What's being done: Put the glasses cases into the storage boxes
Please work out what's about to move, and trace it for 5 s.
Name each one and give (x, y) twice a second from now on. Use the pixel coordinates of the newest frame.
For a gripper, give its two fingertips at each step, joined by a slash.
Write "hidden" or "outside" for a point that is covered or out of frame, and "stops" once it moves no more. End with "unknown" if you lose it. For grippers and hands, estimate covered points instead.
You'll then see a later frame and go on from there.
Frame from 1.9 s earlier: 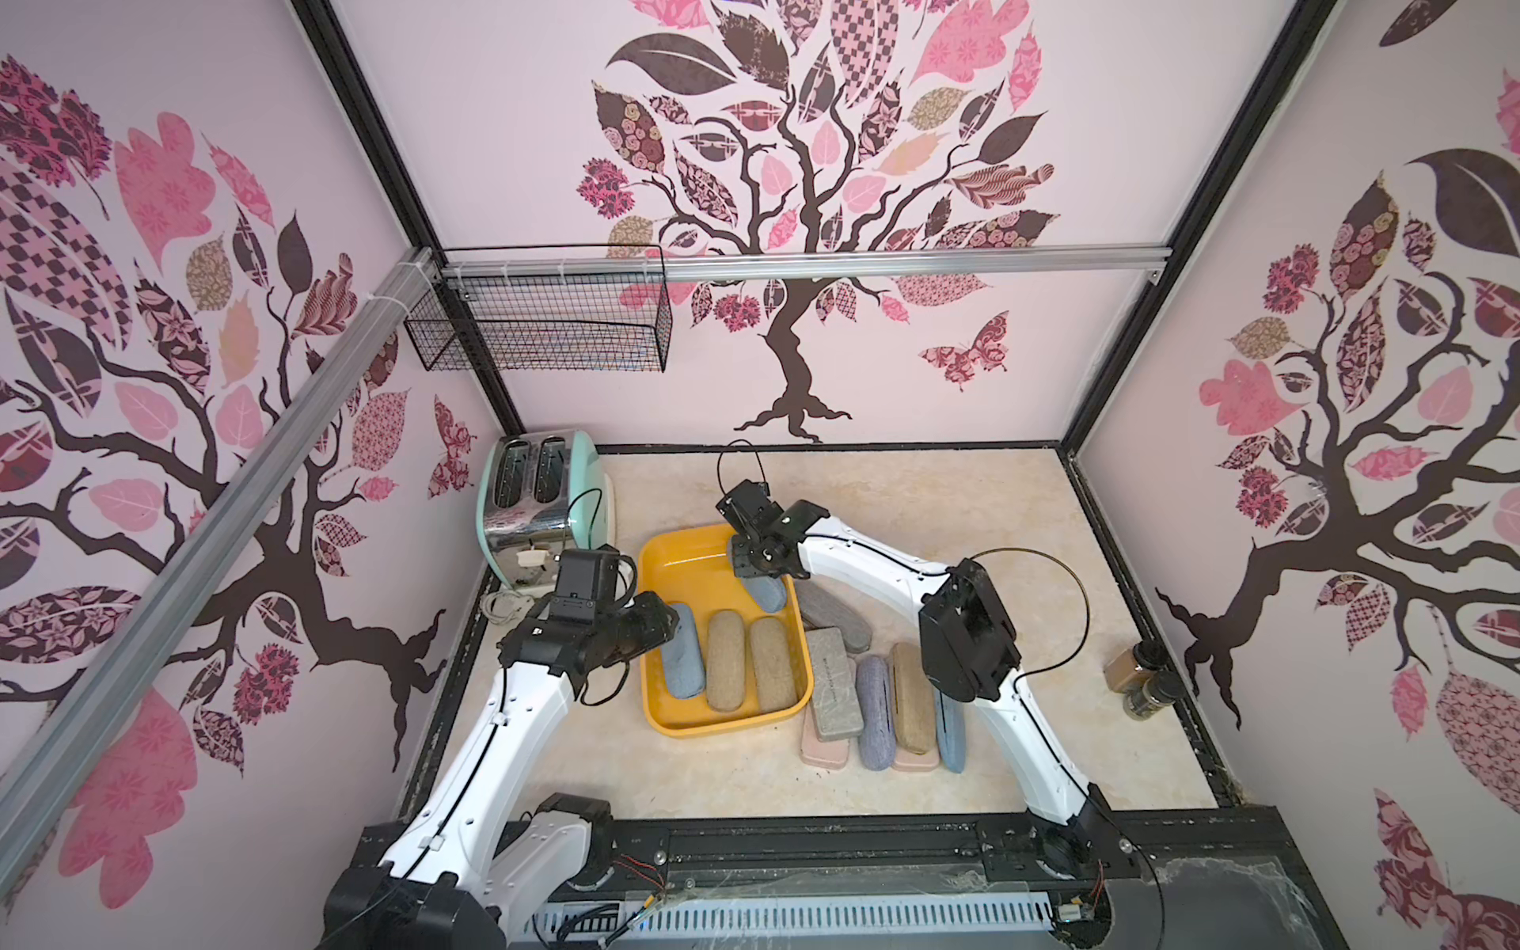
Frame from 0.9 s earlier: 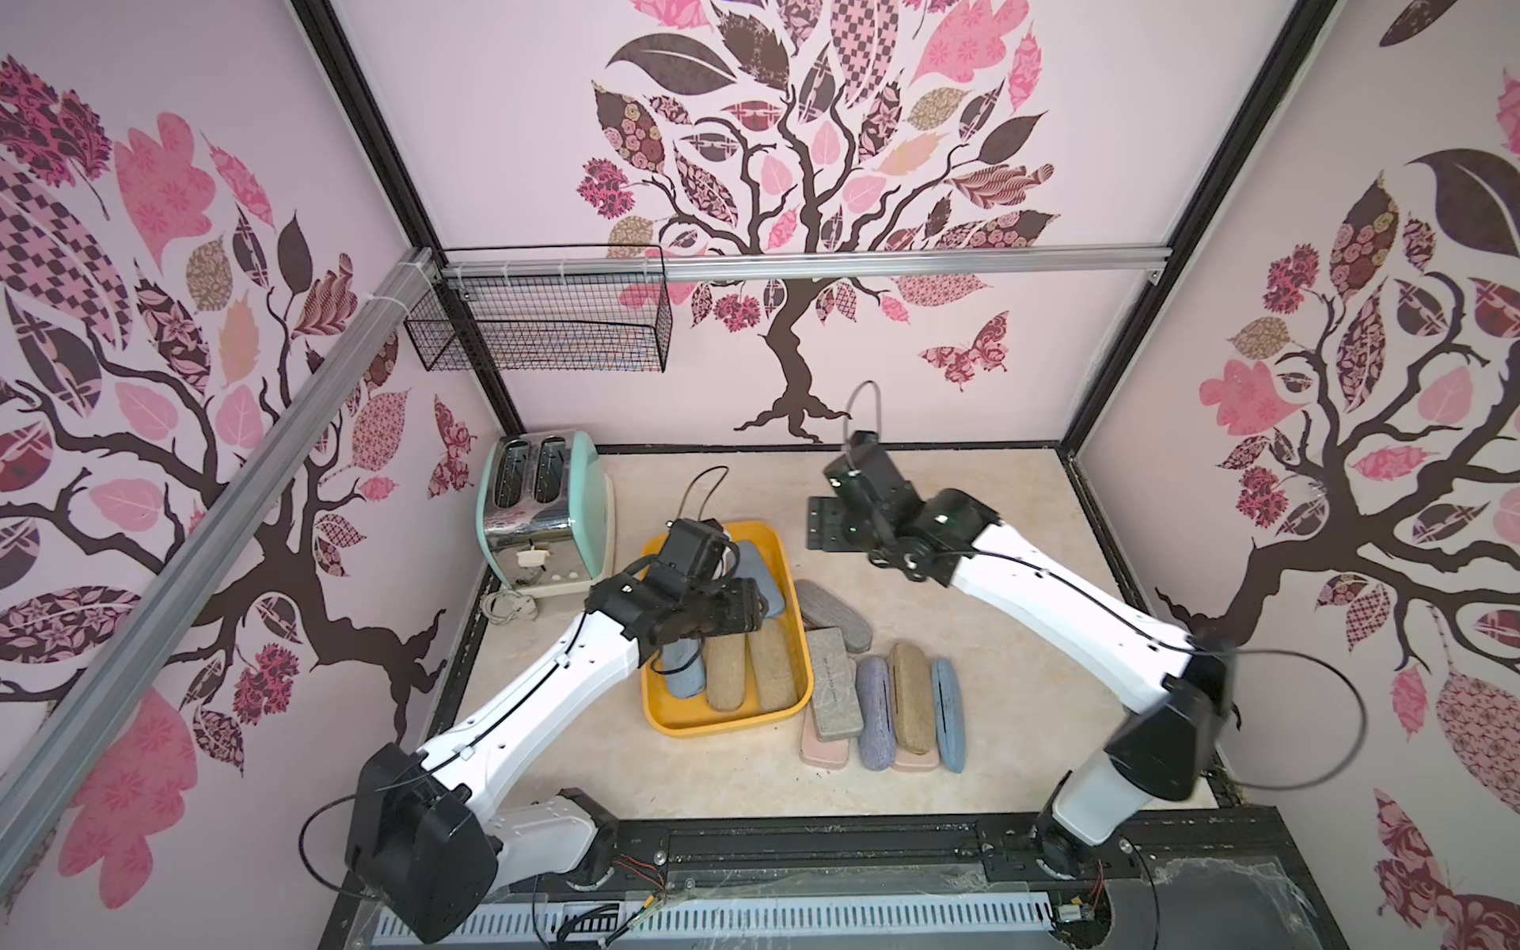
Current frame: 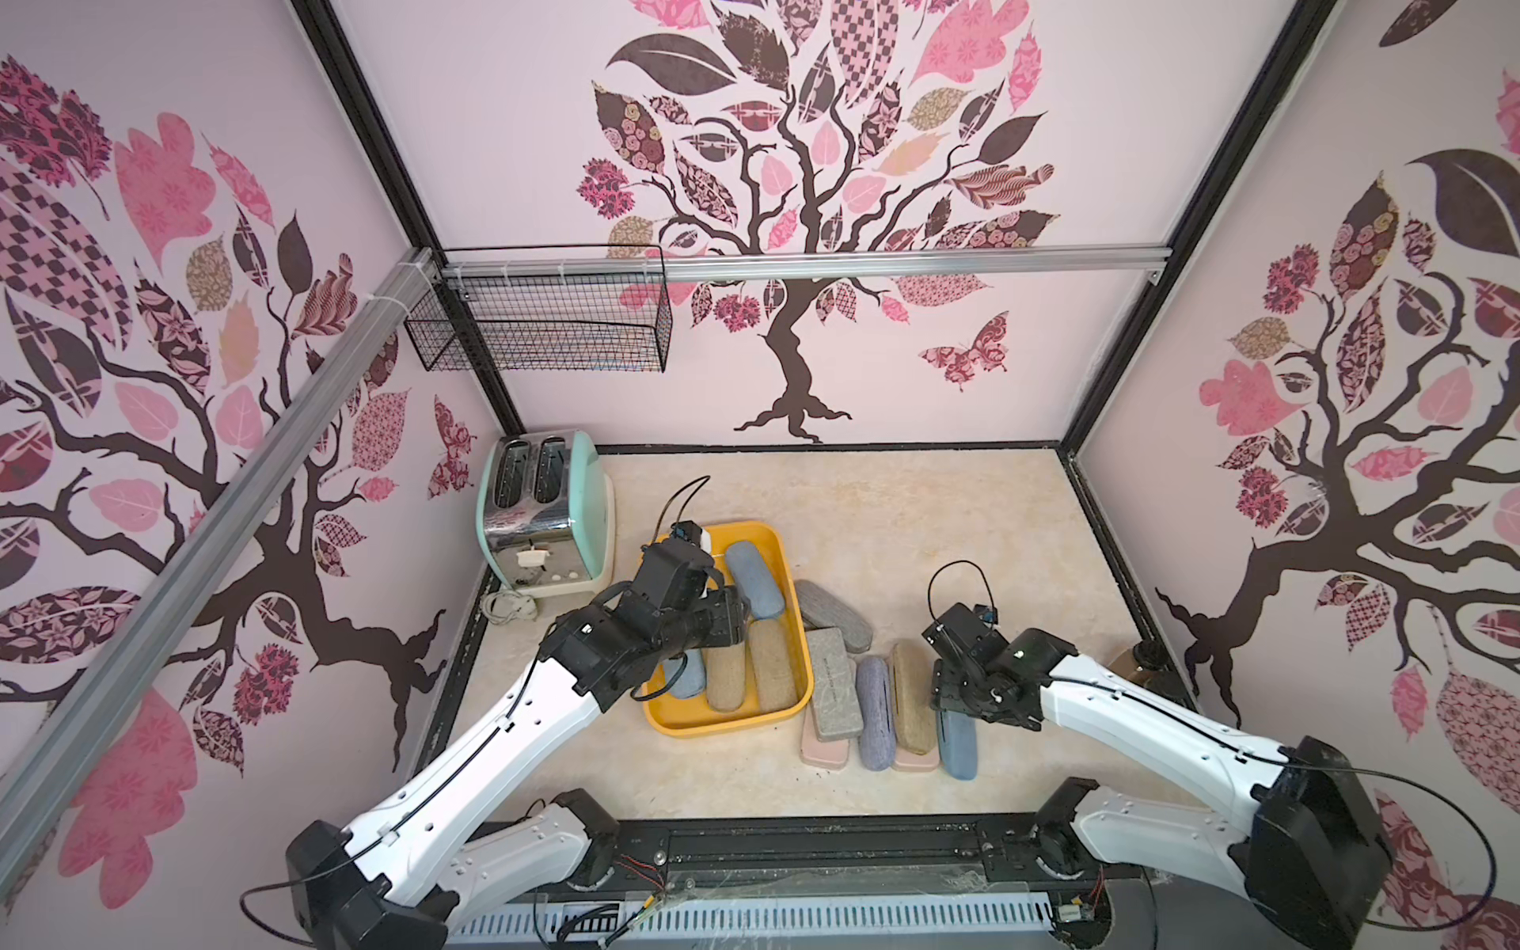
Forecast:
blue glasses case: (955, 722) (958, 726) (962, 731) (960, 703) (892, 635) (762, 570) (707, 560) (711, 579) stops
robot's left gripper: (711, 608)/(749, 605) (703, 614)/(741, 612) (701, 620)/(738, 617) (697, 620)/(735, 617) (657, 611)/(695, 601) (632, 626)/(665, 609) (638, 623)/(670, 608) (639, 623)/(671, 608) (644, 624)/(679, 608) (669, 633)/(705, 619) (676, 625)/(712, 613)
robot's right gripper: (941, 692)/(990, 701) (937, 694)/(987, 708) (936, 706)/(986, 719) (944, 706)/(985, 717) (879, 606)/(919, 609) (716, 552)/(751, 539) (676, 550)/(707, 533) (687, 579)/(716, 563) (681, 592)/(728, 569) (724, 517)/(784, 504) (882, 628)/(931, 630)

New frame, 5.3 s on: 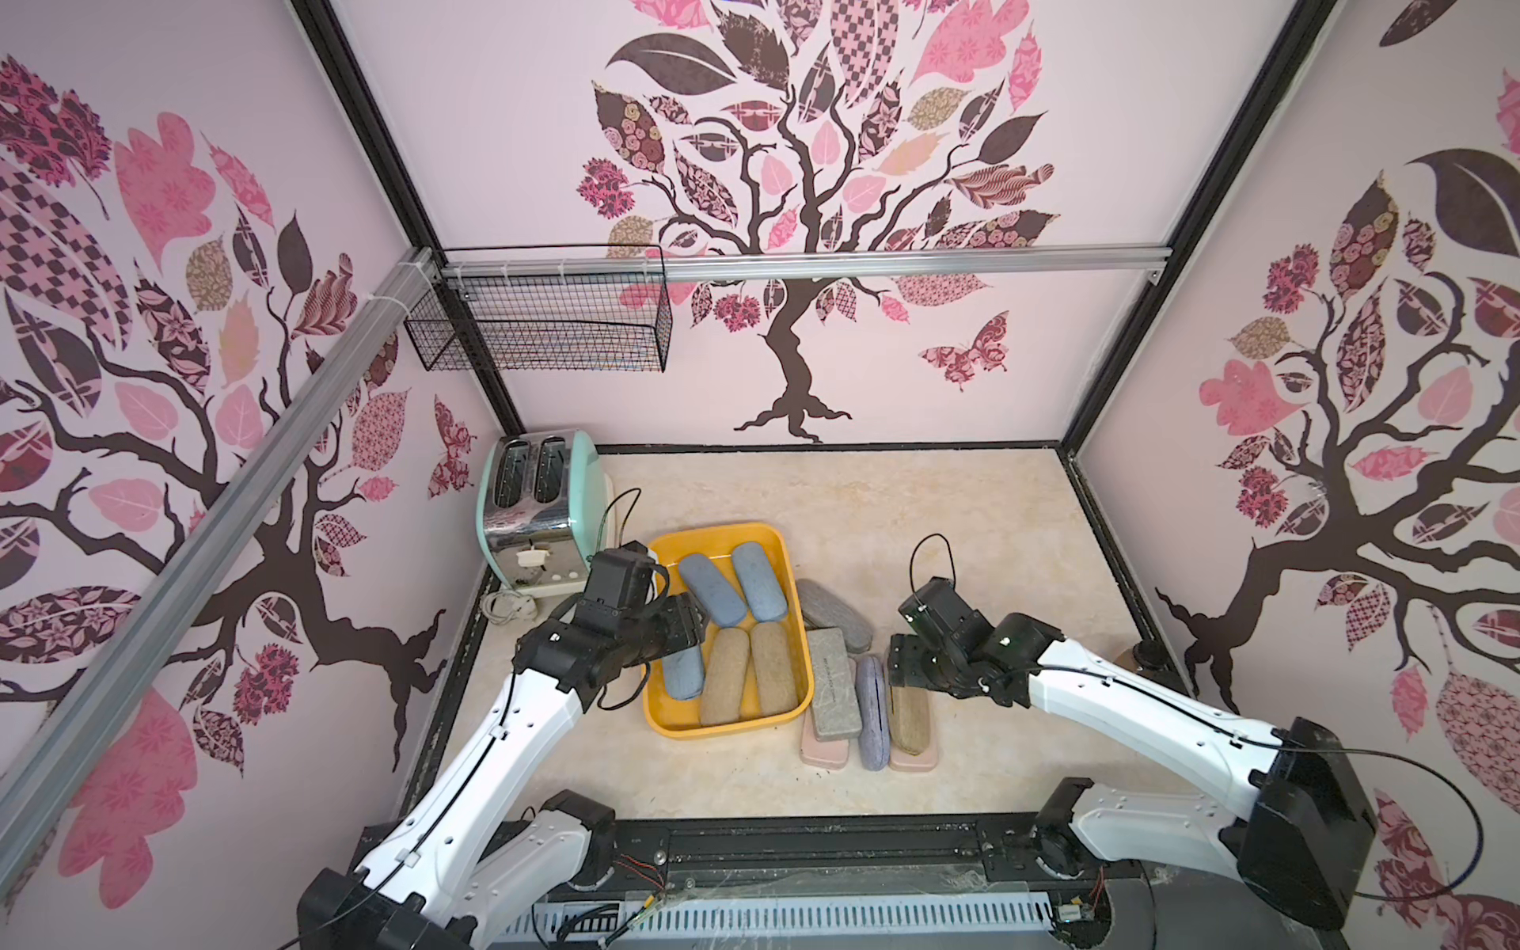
tan glasses case: (907, 696) (913, 704) (914, 705) (912, 687) (872, 632) (738, 576) (670, 572) (674, 582) hidden (684, 601) (684, 601)
blue glasses case: (682, 651) (682, 651) (682, 651) (682, 651) (682, 651) (682, 651) (682, 651) (678, 651) (676, 670) (679, 689) (679, 689)
robot's left gripper: (671, 629)/(707, 616) (665, 635)/(701, 622) (665, 637)/(701, 625) (665, 638)/(701, 626) (639, 633)/(674, 615) (622, 627)/(657, 610) (597, 625)/(634, 607) stops
robot's right gripper: (889, 663)/(937, 670) (889, 686)/(929, 699) (889, 688)/(937, 696) (898, 700)/(939, 699) (861, 626)/(900, 621) (696, 589)/(729, 571) (652, 580)/(683, 563) (656, 572)/(687, 556) (667, 614)/(698, 597) (649, 608)/(696, 587) (667, 611)/(697, 598)

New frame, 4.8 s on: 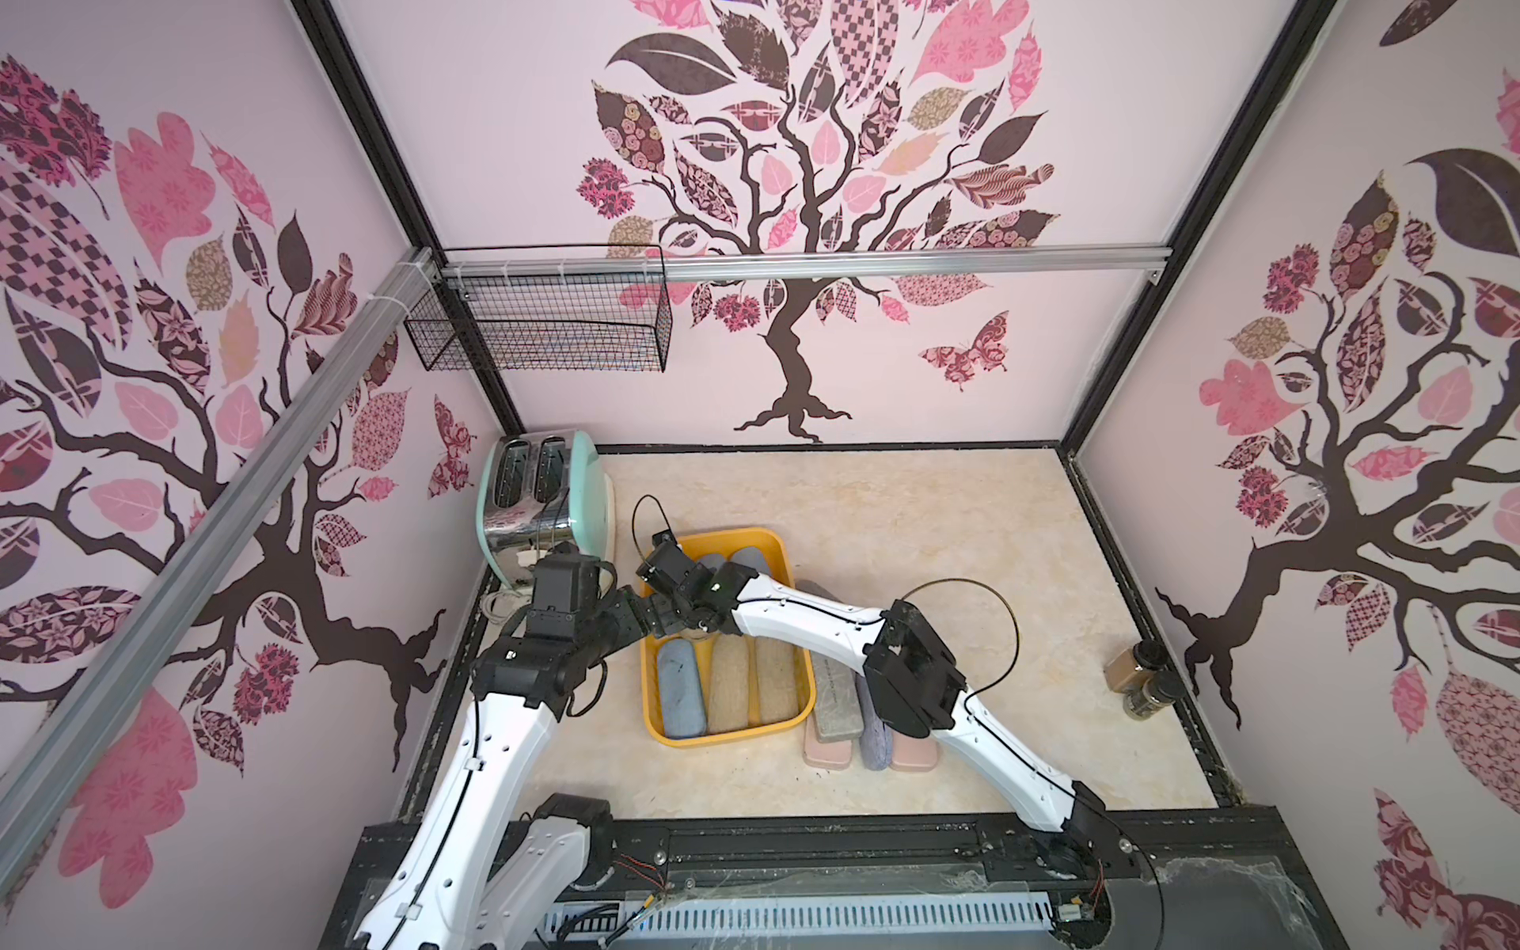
pink glasses case: (912, 712) (912, 712) (912, 712) (912, 712) (912, 712) (912, 712) (912, 712) (910, 712) (912, 695) (916, 674) (806, 606)
robot's left gripper: (608, 622)/(643, 605) (609, 622)/(645, 604) (611, 622)/(647, 605) (618, 625)/(652, 608) (624, 630)/(655, 613) (639, 634)/(670, 617) (670, 639)/(700, 624) (667, 639)/(698, 624) (662, 637)/(693, 623) (650, 637)/(683, 622) (627, 629)/(660, 612)
robot's right gripper: (654, 609)/(698, 589) (670, 612)/(694, 601) (673, 611)/(692, 602) (670, 614)/(684, 608) (670, 622)/(686, 615) (776, 557)/(821, 548) (906, 678)/(960, 679) (884, 699)/(938, 700) (884, 711)/(934, 711) (899, 687)/(944, 686) (779, 577)/(823, 567)

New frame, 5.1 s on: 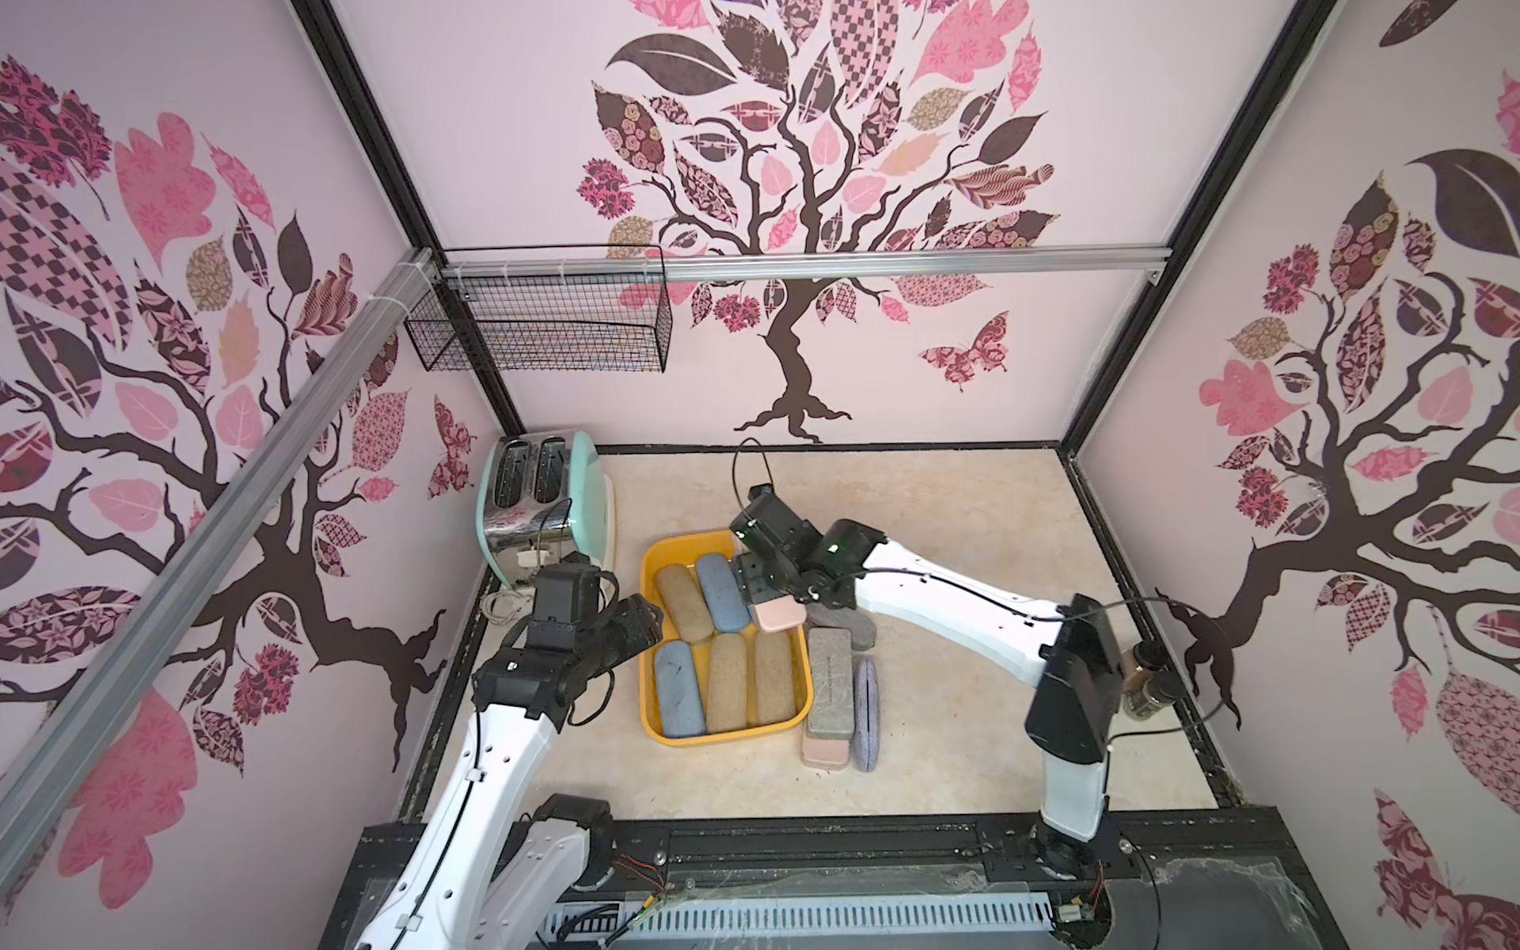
pink glasses case: (769, 584) (739, 577) stops
robot's left gripper: (627, 631)/(660, 613) (641, 632)/(674, 617) (643, 633)/(676, 617) (647, 635)/(681, 620) (690, 638)/(726, 625) (787, 629)/(837, 630) (815, 646)/(869, 657) (804, 640)/(863, 651) (806, 646)/(863, 653) (801, 643)/(852, 649) (804, 655)/(848, 661)
robot's right gripper: (742, 573)/(785, 561) (717, 572)/(755, 559) (719, 571)/(766, 556) (758, 569)/(812, 556) (870, 637)/(927, 636) (944, 630)/(999, 650) (942, 635)/(993, 653) (942, 647)/(991, 665) stops

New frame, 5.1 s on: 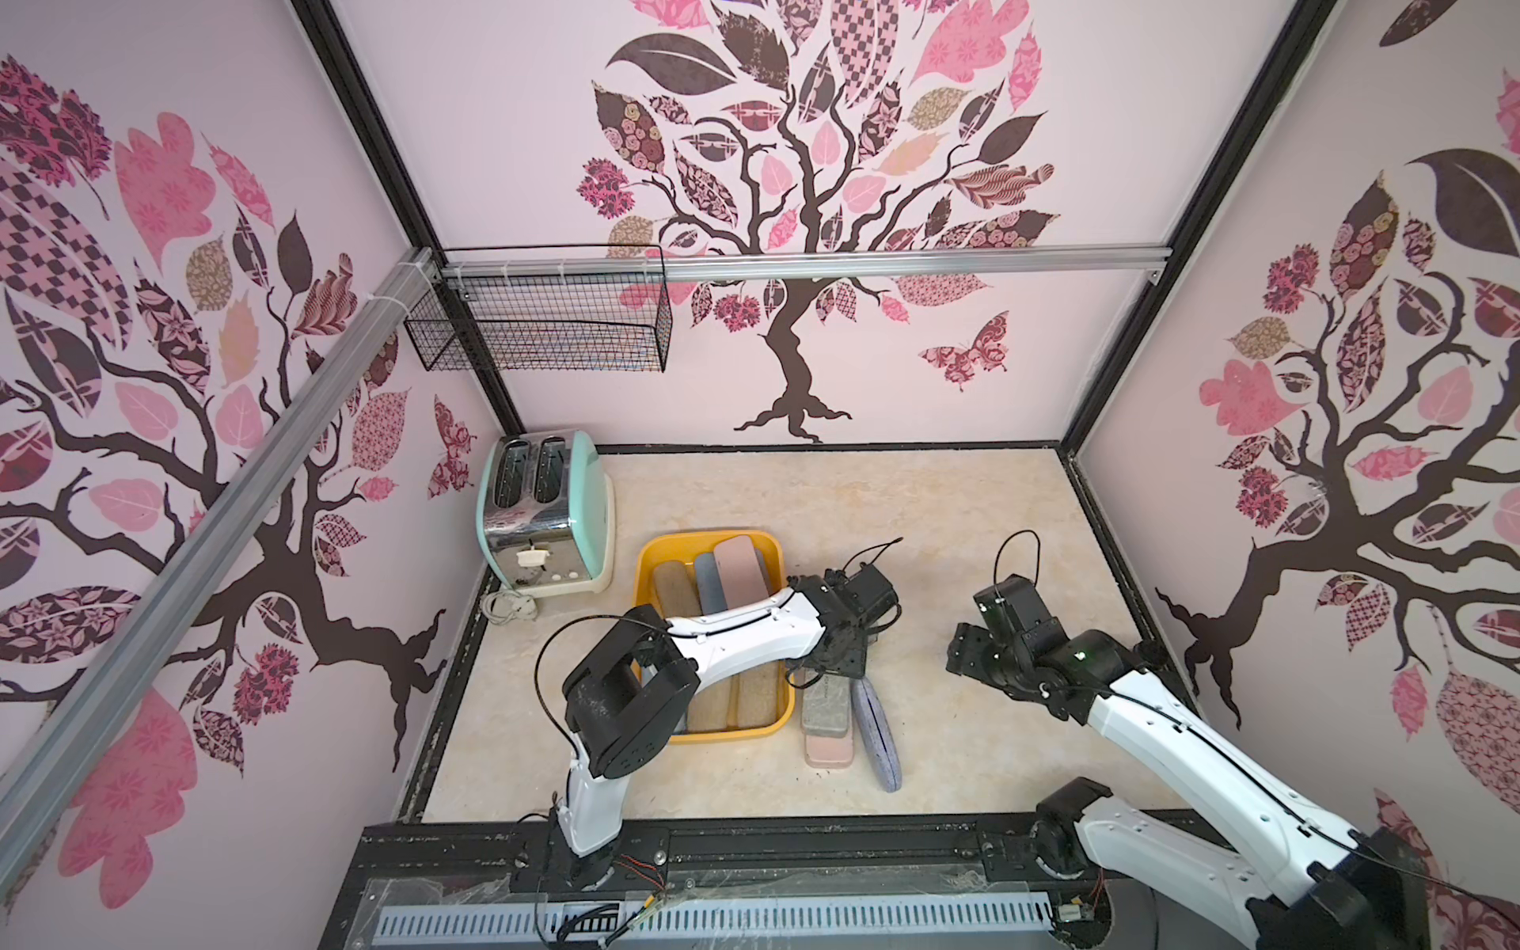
grey rectangular glasses case: (826, 679) (820, 661) (696, 574) (685, 590) (688, 592) (691, 589) stops
robot's left gripper: (806, 655)/(847, 661) (811, 631)/(854, 635) (661, 532)/(702, 519) (659, 575)/(695, 564) (664, 580)/(700, 570) (666, 578)/(701, 567) (673, 570)/(716, 557) (662, 538)/(709, 521) (608, 584)/(659, 562) (612, 616)/(649, 600) (618, 616)/(648, 603)
robot's right gripper: (949, 650)/(993, 665) (950, 649)/(994, 665) (947, 646)/(989, 661) (945, 646)/(986, 660) (945, 646)/(985, 660) (944, 646)/(985, 660) (942, 641)/(982, 655) (908, 642)/(956, 651) (842, 626)/(895, 617) (818, 618)/(865, 600) (812, 625)/(856, 606)

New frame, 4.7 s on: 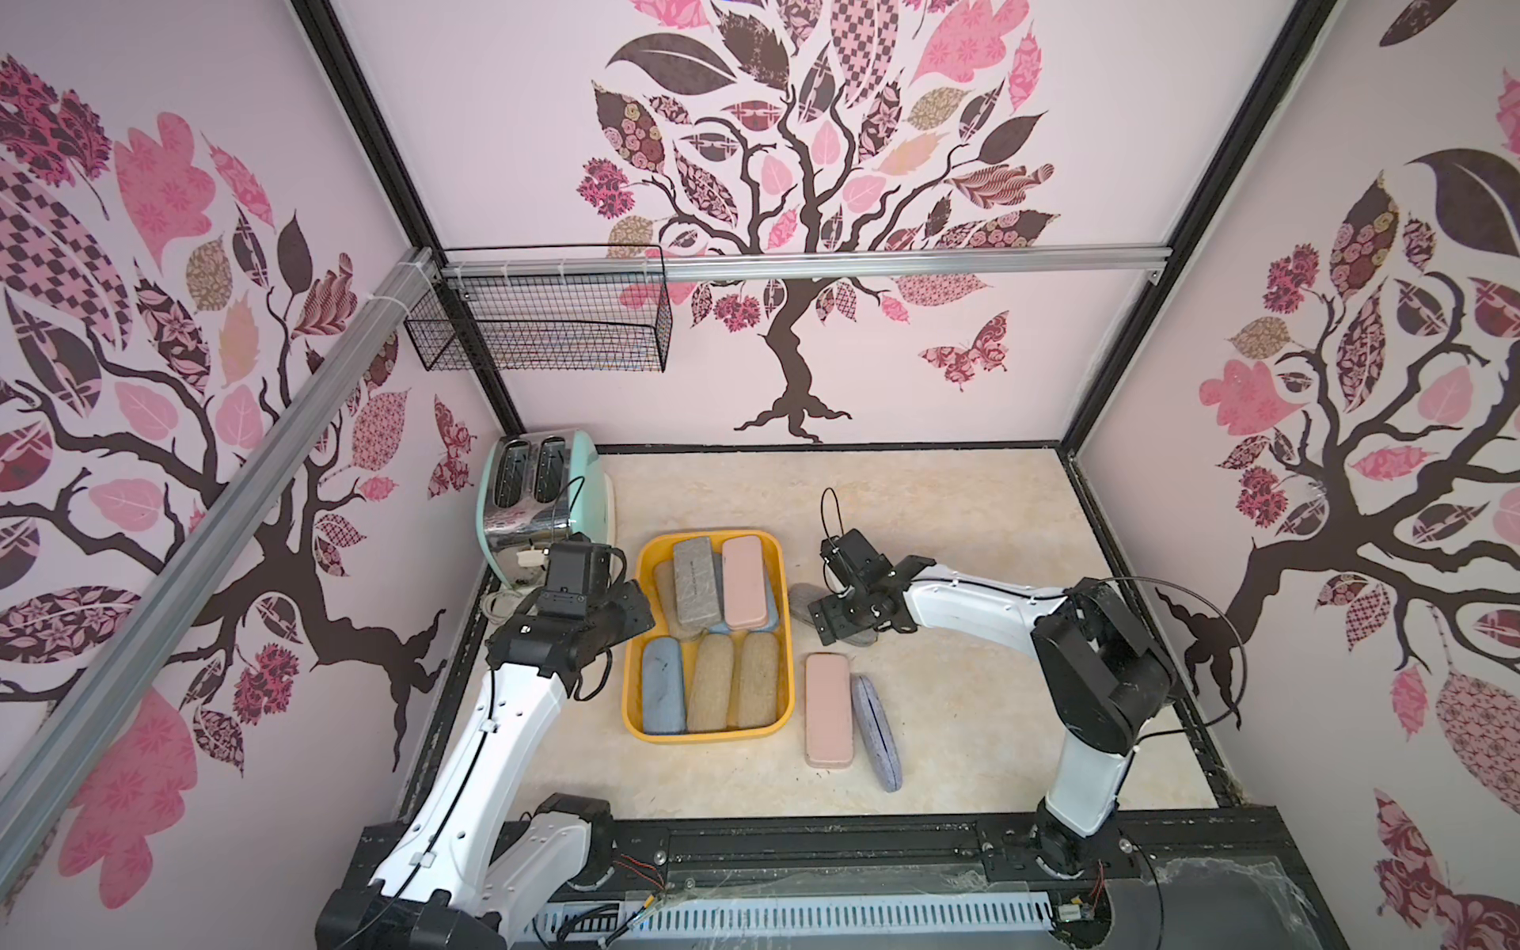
grey oval glasses case: (831, 615) (834, 615) (838, 617) (848, 615) (848, 615) (832, 590) (816, 566) (727, 560) (664, 580) (660, 603) (660, 603)
robot's left gripper: (613, 616)/(646, 602) (622, 615)/(646, 604) (621, 617)/(648, 604) (619, 617)/(648, 604) (617, 618)/(650, 603) (617, 620)/(653, 603) (607, 620)/(649, 600) (583, 623)/(627, 598) stops
robot's right gripper: (817, 625)/(862, 607) (811, 621)/(853, 603) (819, 621)/(858, 609) (834, 597)/(871, 588) (828, 603)/(866, 595) (828, 618)/(861, 612) (820, 592)/(853, 587) (693, 556)/(731, 548) (637, 586)/(673, 580) stops

